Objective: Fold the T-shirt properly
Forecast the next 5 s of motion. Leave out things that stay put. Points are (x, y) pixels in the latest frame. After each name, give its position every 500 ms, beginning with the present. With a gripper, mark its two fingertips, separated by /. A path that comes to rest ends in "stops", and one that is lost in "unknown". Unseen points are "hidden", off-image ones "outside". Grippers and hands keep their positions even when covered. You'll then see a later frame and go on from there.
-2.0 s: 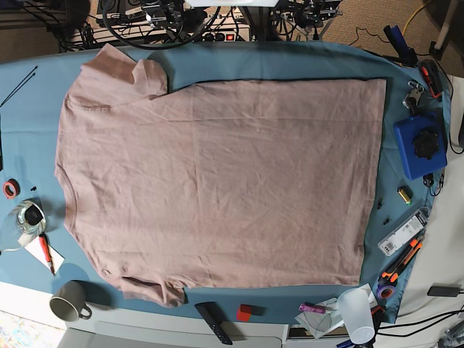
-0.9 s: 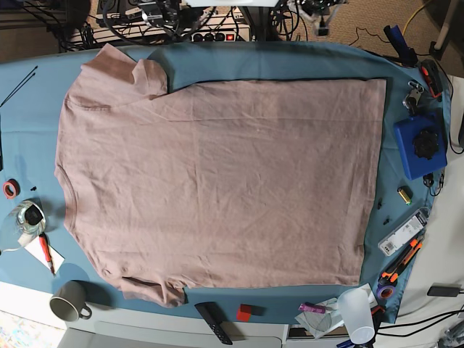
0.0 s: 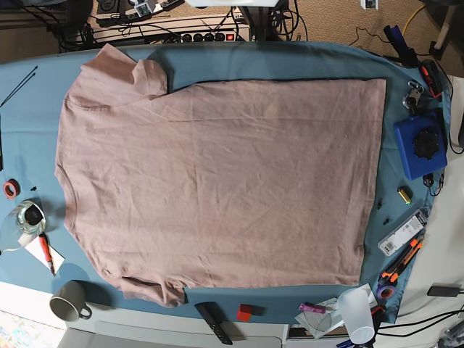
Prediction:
robot's left gripper: outside (360, 5)/(359, 5) (360, 10)/(359, 10) (360, 10)/(359, 10) (360, 9)/(359, 9) (360, 9)/(359, 9) (360, 10)/(359, 10) (360, 12)/(359, 12) (367, 56)/(364, 56) (376, 85)/(367, 86) (393, 87)/(377, 95)
robot's right gripper: outside (138, 4)/(138, 4) (130, 42)/(130, 42) (135, 44)/(116, 50) (92, 64)/(73, 67) (97, 48)/(86, 47) (99, 59)/(89, 57) (132, 61)/(122, 60) stops

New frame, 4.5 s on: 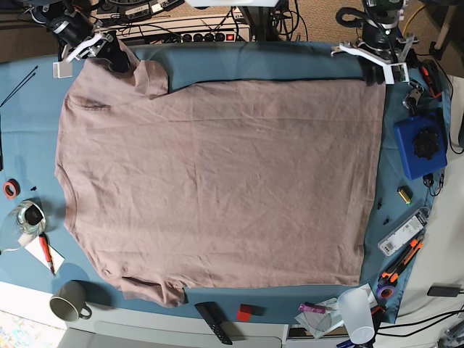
pink T-shirt: (214, 181) (214, 181) (214, 181) (214, 181) (214, 181) (214, 181) (214, 173) (219, 152) (223, 145) (224, 147) (224, 159)
robot's left gripper: (376, 85)/(367, 86) (393, 87)/(377, 95) (388, 93)/(379, 102) (392, 90)/(383, 97) (364, 99)/(352, 104) (371, 101)/(367, 103) (365, 93)/(364, 93) (388, 74)/(387, 74) (396, 65)/(395, 65) (397, 72)/(396, 72) (393, 90)/(392, 91)
robot's right gripper: (132, 60)/(123, 59) (132, 60)/(122, 59) (133, 59)/(123, 59) (133, 59)/(123, 59) (133, 59)/(123, 59) (127, 59)/(124, 59) (120, 47)/(119, 47) (122, 14)/(121, 14) (98, 23)/(98, 23) (91, 50)/(90, 50) (97, 79)/(97, 79)

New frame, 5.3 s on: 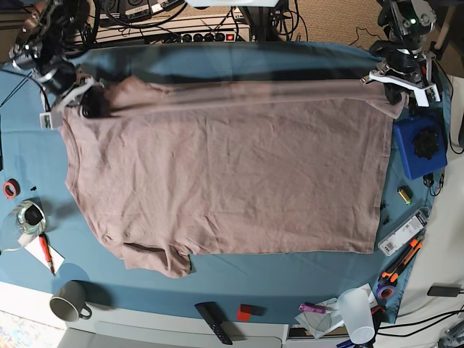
pink T-shirt: (224, 167) (223, 174) (222, 180) (221, 183) (220, 185) stops
robot's left gripper: (397, 104)/(397, 104) (399, 124)/(398, 124) (398, 143)/(397, 143) (395, 160)/(394, 160) (384, 177)/(383, 177) (385, 183)/(384, 183) (392, 190)/(381, 195) (403, 189)/(388, 195) (407, 195)/(392, 200) stops
robot's right gripper: (101, 106)/(100, 106) (100, 125)/(99, 125) (100, 147)/(99, 147) (101, 155)/(100, 154) (100, 156)/(100, 155) (100, 156)/(100, 155) (99, 156)/(99, 156) (99, 156)/(99, 156) (99, 157)/(99, 157) (103, 164)/(96, 162) (72, 181)/(65, 179)

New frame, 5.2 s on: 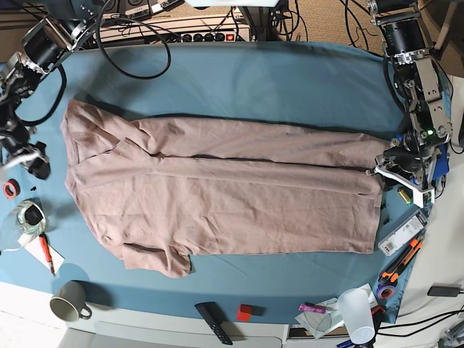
pink T-shirt: (218, 187) (218, 187) (218, 187) (218, 187) (218, 187) (218, 187) (218, 187) (218, 187) (217, 185) (216, 181) (213, 174)
robot's left gripper: (400, 187)/(384, 191) (399, 168)/(382, 171) (412, 143)/(393, 145) (412, 144)/(393, 146) (414, 165)/(399, 166) (394, 167)/(378, 167) (388, 159)/(373, 160) (382, 153)/(379, 154) (381, 143)/(380, 144) (385, 138)/(384, 138) (388, 134)/(387, 134)
robot's right gripper: (55, 175)/(49, 172) (65, 135)/(55, 131) (71, 118)/(61, 113) (80, 123)/(73, 118) (91, 123)/(85, 118) (91, 123)/(85, 118) (91, 123)/(85, 118) (90, 116)/(89, 115) (85, 116)/(84, 116) (76, 110)/(75, 109) (71, 107)/(70, 106)

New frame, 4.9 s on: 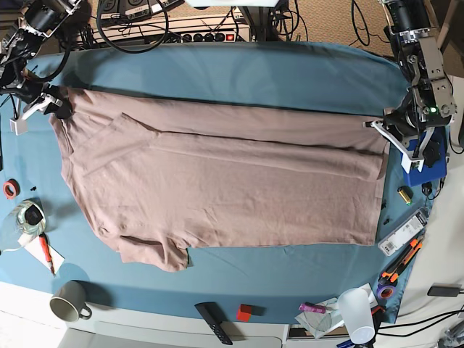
pink T-shirt: (213, 175) (210, 165) (210, 165) (210, 165) (210, 165) (210, 165) (211, 164) (212, 161) (209, 150) (206, 140) (208, 138)
robot's left gripper: (387, 135)/(386, 135) (402, 112)/(401, 112) (392, 116)/(391, 116) (381, 127)/(366, 130) (392, 125)/(378, 129) (378, 123)/(365, 126) (366, 120)/(365, 120) (377, 110)/(375, 110) (382, 100)/(380, 100) (378, 87)/(377, 87) (384, 89)/(373, 90)
robot's right gripper: (73, 108)/(71, 107) (62, 107)/(61, 107) (62, 108)/(61, 108) (62, 108)/(61, 108) (62, 108)/(61, 108) (63, 109)/(61, 109) (63, 110)/(62, 110) (65, 116)/(64, 115) (59, 92)/(58, 92) (50, 90)/(49, 90) (51, 91)/(47, 90)

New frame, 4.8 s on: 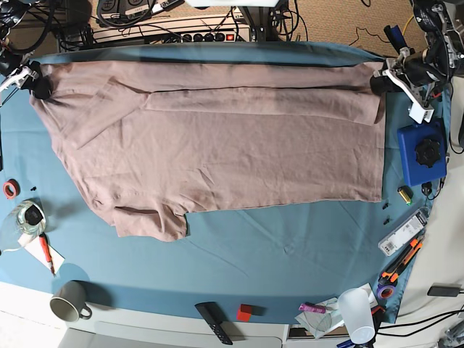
robot's left gripper: (380, 88)/(376, 88) (392, 104)/(378, 103) (395, 155)/(380, 151) stops
robot's right gripper: (53, 90)/(50, 89) (39, 107)/(34, 106) (30, 141)/(24, 139) (64, 205)/(57, 204) (105, 216)/(97, 216) (124, 205)/(117, 204) (119, 200)/(118, 200) (114, 193)/(113, 193) (119, 167)/(112, 168) (111, 199)/(100, 200) (113, 185)/(102, 186)

